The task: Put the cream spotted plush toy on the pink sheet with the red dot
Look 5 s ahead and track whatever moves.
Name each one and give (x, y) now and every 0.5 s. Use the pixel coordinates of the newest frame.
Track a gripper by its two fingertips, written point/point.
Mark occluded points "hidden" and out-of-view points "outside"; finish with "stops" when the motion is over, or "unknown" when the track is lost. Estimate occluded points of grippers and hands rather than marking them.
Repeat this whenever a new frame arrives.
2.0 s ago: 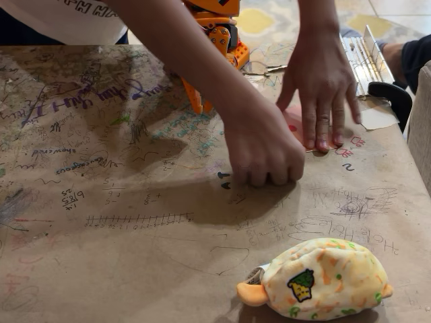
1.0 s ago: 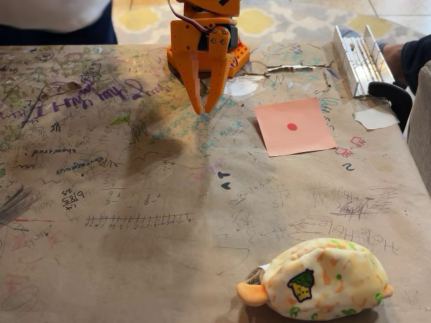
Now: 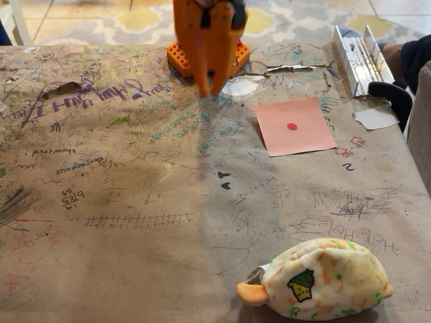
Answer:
cream spotted plush toy: (321, 279) (321, 279) (319, 289) (320, 294) (321, 289) (321, 291) (321, 291) (321, 289) (318, 289) (304, 293) (290, 299)
orange robot gripper: (204, 97)/(213, 96) (258, 158)/(327, 147) (282, 231)/(378, 206) (256, 269)/(342, 250) (263, 262)/(349, 244) (275, 265)/(364, 235) (255, 271)/(339, 246) (241, 261)/(328, 241) (260, 273)/(344, 257) (258, 285)/(309, 271) (252, 292)/(288, 284)

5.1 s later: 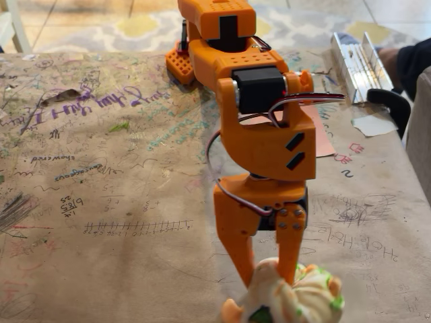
cream spotted plush toy: (288, 300) (278, 279) (336, 210) (301, 187) (252, 202) (252, 203) (249, 204) (243, 205) (244, 216) (281, 257) (299, 284)
orange robot gripper: (251, 293)/(286, 286) (244, 259)/(282, 256) (301, 183)/(339, 182) outside outside outside (244, 148)/(327, 137) (232, 185)/(283, 184) (236, 211)/(269, 218) (272, 241)/(309, 253) (286, 265)/(325, 274)

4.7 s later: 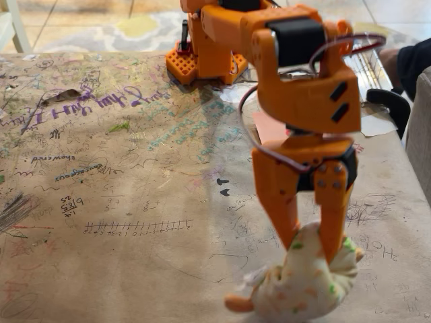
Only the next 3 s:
cream spotted plush toy: (302, 277) (297, 289) (329, 234) (362, 179) (374, 157) stops
orange robot gripper: (290, 253)/(330, 263) (284, 273)/(322, 281) outside outside outside (306, 55)/(327, 49) (276, 61)/(286, 54)

